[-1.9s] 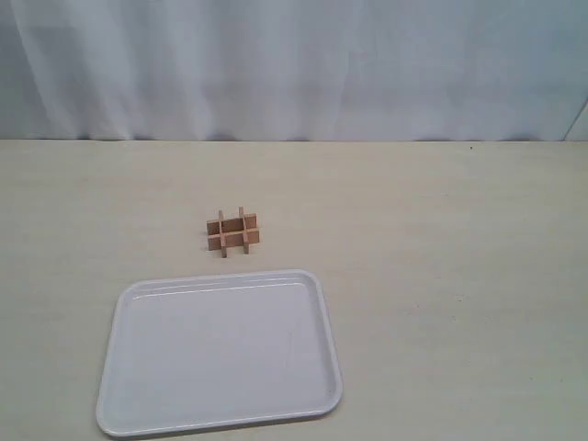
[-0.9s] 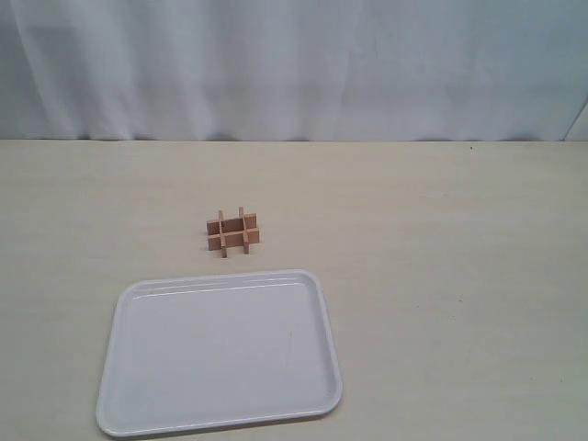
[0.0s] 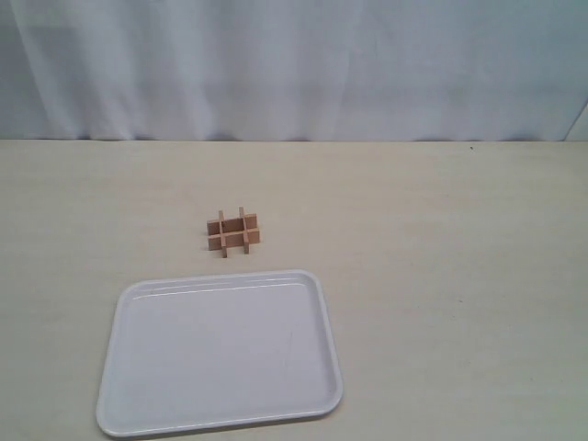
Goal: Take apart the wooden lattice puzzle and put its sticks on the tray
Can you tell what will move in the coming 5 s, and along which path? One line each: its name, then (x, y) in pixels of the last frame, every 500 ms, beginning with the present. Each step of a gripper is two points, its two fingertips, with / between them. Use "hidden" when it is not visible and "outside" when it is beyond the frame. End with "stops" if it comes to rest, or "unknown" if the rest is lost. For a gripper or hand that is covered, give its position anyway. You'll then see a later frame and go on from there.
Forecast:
notched wooden stick: (243, 231) (243, 231) (243, 231) (243, 231) (243, 231) (243, 231) hidden hidden (235, 231) (231, 200) (214, 208)
notched wooden stick: (231, 224) (231, 224) (231, 224) (231, 224) hidden hidden hidden (230, 225) (219, 229) (219, 229) hidden
robot's right gripper: outside (471, 116)/(475, 115) (324, 246)/(327, 244) (277, 220)/(280, 218) (252, 240)/(273, 230) (233, 238)/(255, 231) (231, 243)/(252, 236) (233, 250)/(248, 244) (240, 247)/(244, 245) (237, 227)/(241, 225) (233, 210)/(237, 207)

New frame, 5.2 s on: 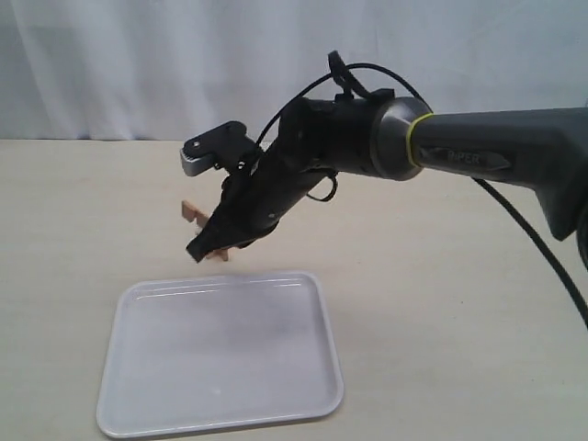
notched wooden stick: (204, 221) (187, 254) (171, 287) (164, 314) stops
notched wooden stick: (216, 240) (216, 240) (216, 240) (216, 240) hidden hidden (216, 240) (215, 239) (212, 238) (209, 225) (201, 218)
robot's right gripper: (216, 240)/(220, 237) (163, 331)/(166, 326) (174, 319)/(178, 313) (170, 334)/(190, 304) (150, 286)/(183, 246) (157, 272)/(192, 239) (209, 251)/(241, 230) (210, 254)/(234, 239) (213, 251)/(223, 244) (214, 240)/(218, 237) (211, 208)/(215, 205)

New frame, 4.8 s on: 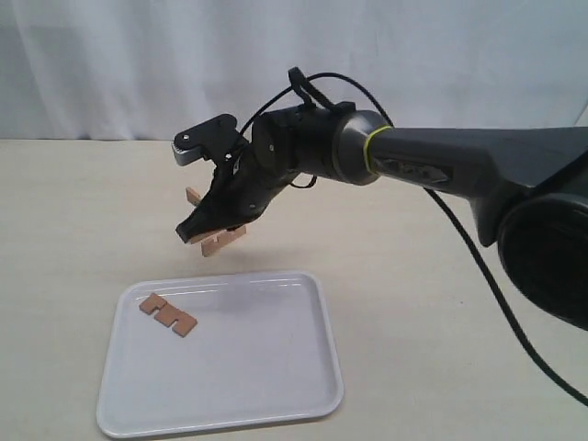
notched wooden stick: (206, 208) (194, 233) (163, 270) (156, 350) (157, 343) (156, 367) (155, 381) stops
robot's right gripper: (213, 220)/(217, 217) (206, 253)/(211, 250) (178, 295)/(183, 291) (176, 367)/(179, 362) (177, 362)/(181, 358) (179, 365)/(182, 361) (154, 372)/(184, 336) (144, 339)/(176, 304) (127, 344)/(164, 316) (129, 341)/(166, 311) (163, 292)/(201, 264)

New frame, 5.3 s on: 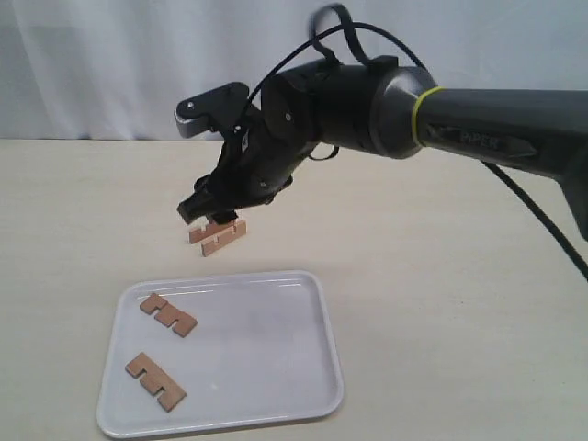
notched wooden stick: (224, 239) (224, 239) (224, 239) (224, 240) (226, 243) (229, 246) (229, 246) (231, 246) (231, 243) (242, 222) (254, 279)
robot's right gripper: (203, 216)/(244, 193) (201, 218)/(243, 203) (194, 223)/(236, 211) (208, 223)/(249, 214) (211, 231)/(248, 225) (228, 221)/(236, 220) (211, 235)/(246, 227) (215, 231)/(237, 227) (216, 225)/(236, 221) (228, 199)/(249, 190) (229, 270)/(249, 257)

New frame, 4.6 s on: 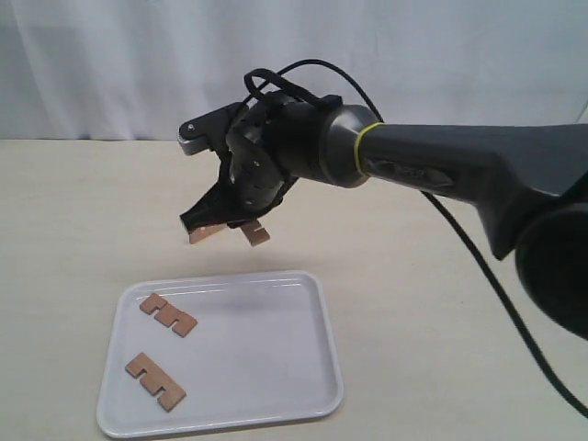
notched wooden stick: (244, 222) (256, 293) (235, 325) (218, 351) (214, 358) stops
robot's right gripper: (228, 214)/(248, 205) (232, 285)/(252, 271) (221, 311)/(238, 294) (185, 355)/(202, 333) (164, 336)/(195, 301) (165, 337)/(194, 301) (163, 257)/(196, 229) (181, 218)/(216, 187) (184, 255)/(212, 219) (175, 245)/(205, 210) (154, 201)/(203, 185)

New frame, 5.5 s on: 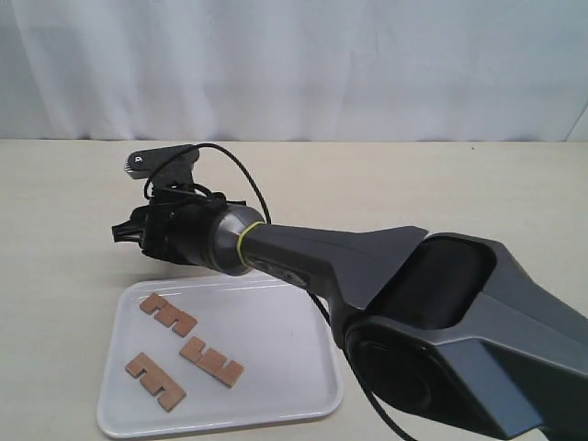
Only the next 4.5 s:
notched wooden stick: hidden hidden (210, 217) hidden hidden (208, 214) hidden hidden hidden (248, 301)
robot's right gripper: (153, 218)/(203, 210) (161, 227)/(210, 223) (198, 229)/(205, 229) (201, 211)/(207, 211) (169, 217)/(213, 216) (196, 221)/(217, 221) (184, 189)/(207, 185) (185, 220)/(206, 206) (209, 278)/(230, 260) (222, 335)/(241, 316)

